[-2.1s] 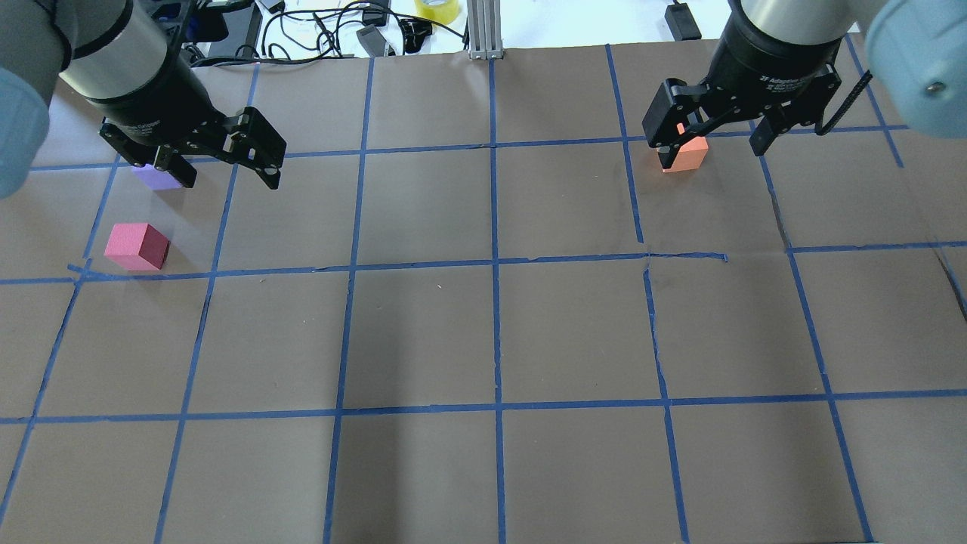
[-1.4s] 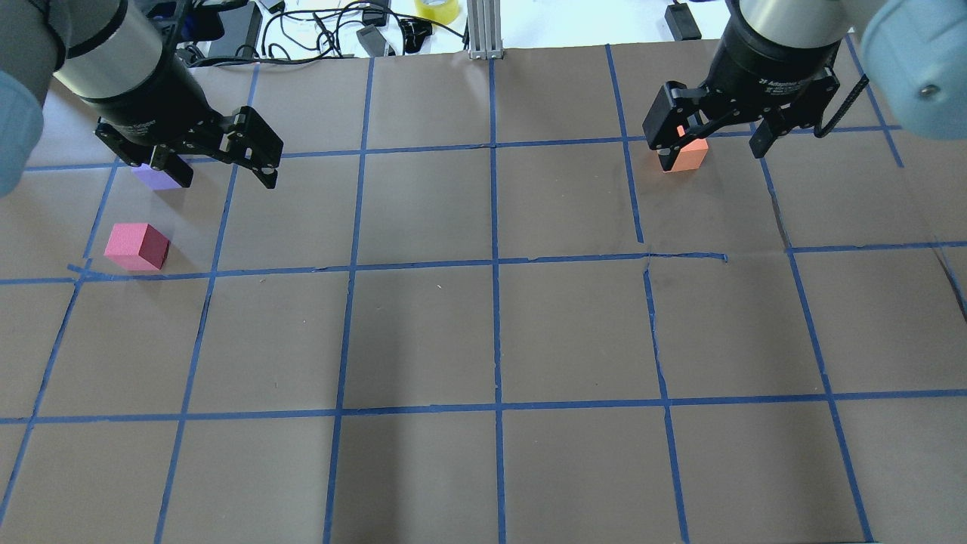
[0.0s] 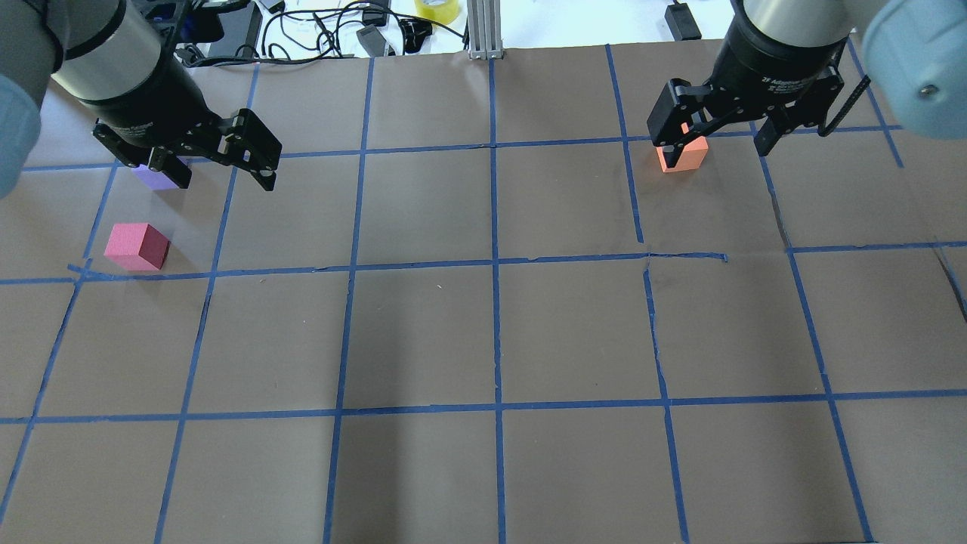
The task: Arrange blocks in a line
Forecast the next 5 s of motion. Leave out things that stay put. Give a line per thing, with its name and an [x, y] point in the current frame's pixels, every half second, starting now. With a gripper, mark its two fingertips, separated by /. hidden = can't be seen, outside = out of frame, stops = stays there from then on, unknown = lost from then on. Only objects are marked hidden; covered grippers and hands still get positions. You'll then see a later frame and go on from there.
robot's right gripper: [672, 160]/[756, 150] [698, 158]/[779, 152] [706, 140]/[782, 137] [699, 133]/[767, 130] [682, 129]/[742, 122] [666, 141]/[720, 134] [661, 150]/[712, 143] [662, 147]/[712, 138] [663, 148]/[712, 139] [663, 150]/[707, 143] [670, 133]/[700, 128]

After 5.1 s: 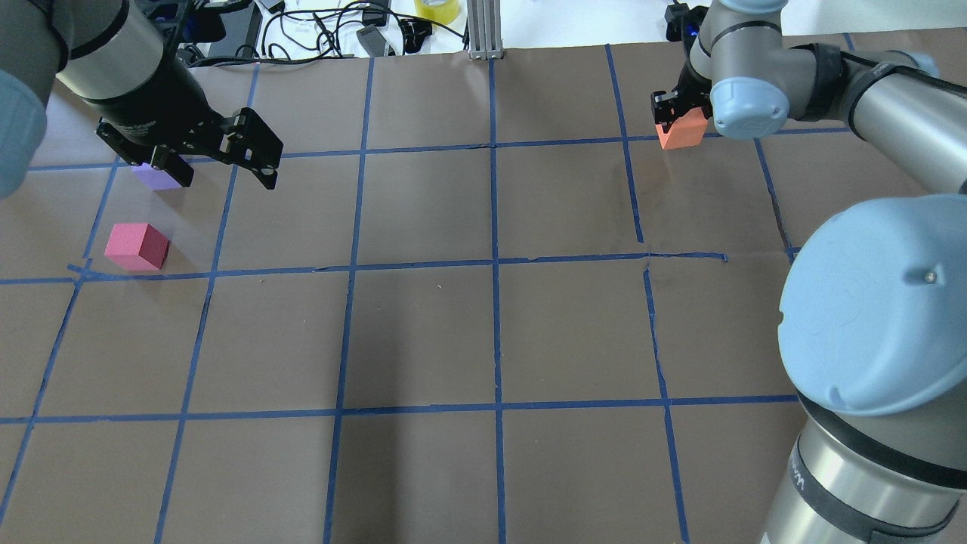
orange block: [681, 125] [633, 119] [552, 142] [505, 170] [484, 190] [473, 193] stops
robot's left gripper: [194, 180]/[271, 182] [192, 181]/[269, 182] [188, 183]/[266, 184] [180, 194]/[259, 197] [178, 196]/[256, 200] [178, 196]/[257, 200] [176, 192]/[254, 196] [168, 190]/[247, 194] [155, 179]/[233, 180] [276, 171]/[345, 165] [408, 179]/[466, 171]
robot's right gripper: [668, 128]/[699, 122] [621, 115]/[653, 114] [539, 137]/[571, 141] [488, 169]/[520, 174] [474, 188]/[505, 192] [458, 195]/[488, 197] [462, 192]/[496, 192] [452, 169]/[506, 173] [501, 126]/[564, 129] [610, 89]/[688, 87] [646, 94]/[728, 87]

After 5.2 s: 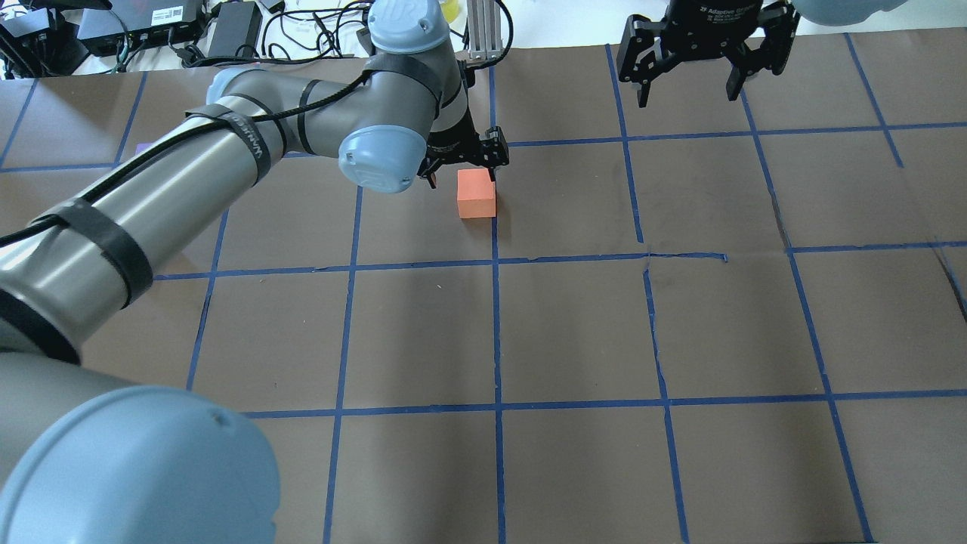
orange block: [476, 193] [476, 193] [473, 192] [408, 157] [292, 131] [181, 142] [118, 164] [114, 183] [125, 191] [138, 200] [144, 207]
robot's left gripper: [434, 182]/[488, 175] [451, 190]/[500, 184] [454, 199]/[489, 195] [427, 166]/[458, 163] [277, 129]/[310, 123] [158, 146]/[192, 141] [112, 167]/[143, 164] [106, 187]/[135, 185] [118, 196]/[147, 192] [128, 205]/[156, 202] [135, 212]/[163, 210]
robot's right gripper: [646, 102]/[727, 96] [650, 136]/[731, 130] [664, 134]/[745, 130] [663, 124]/[745, 124] [645, 123]/[726, 128] [658, 127]/[740, 129] [667, 128]/[750, 129] stops

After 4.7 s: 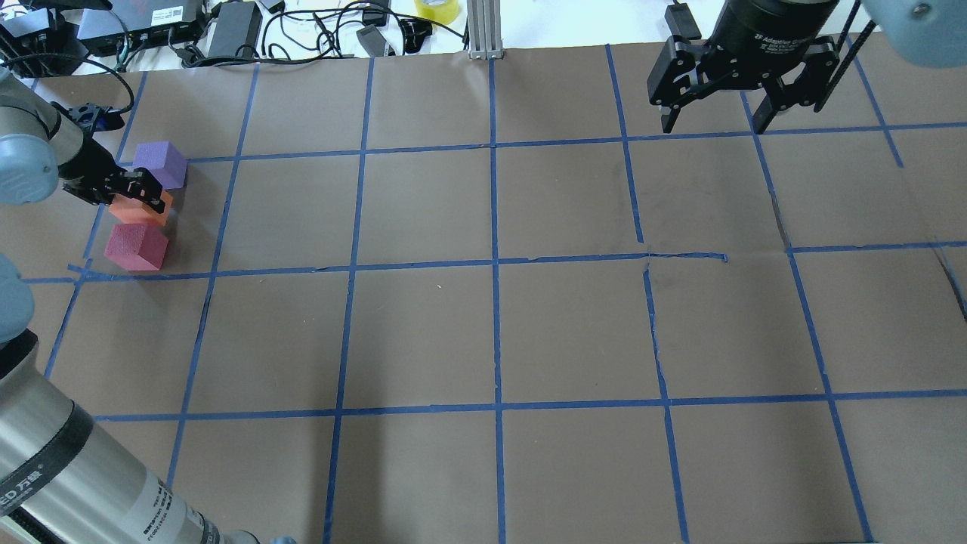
robot's left gripper: [132, 209]/[160, 207] [136, 213]/[163, 211] [137, 214]/[165, 212] [113, 198]/[160, 195] [90, 176]/[142, 172] [159, 137]/[222, 133] [242, 145]/[313, 143] [226, 145]/[301, 142] [193, 154]/[272, 150] [186, 168]/[266, 164] [184, 167]/[265, 162]
robot's right gripper: [669, 126]/[752, 127] [670, 126]/[753, 127] [670, 123]/[753, 124] [681, 119]/[764, 122] stops

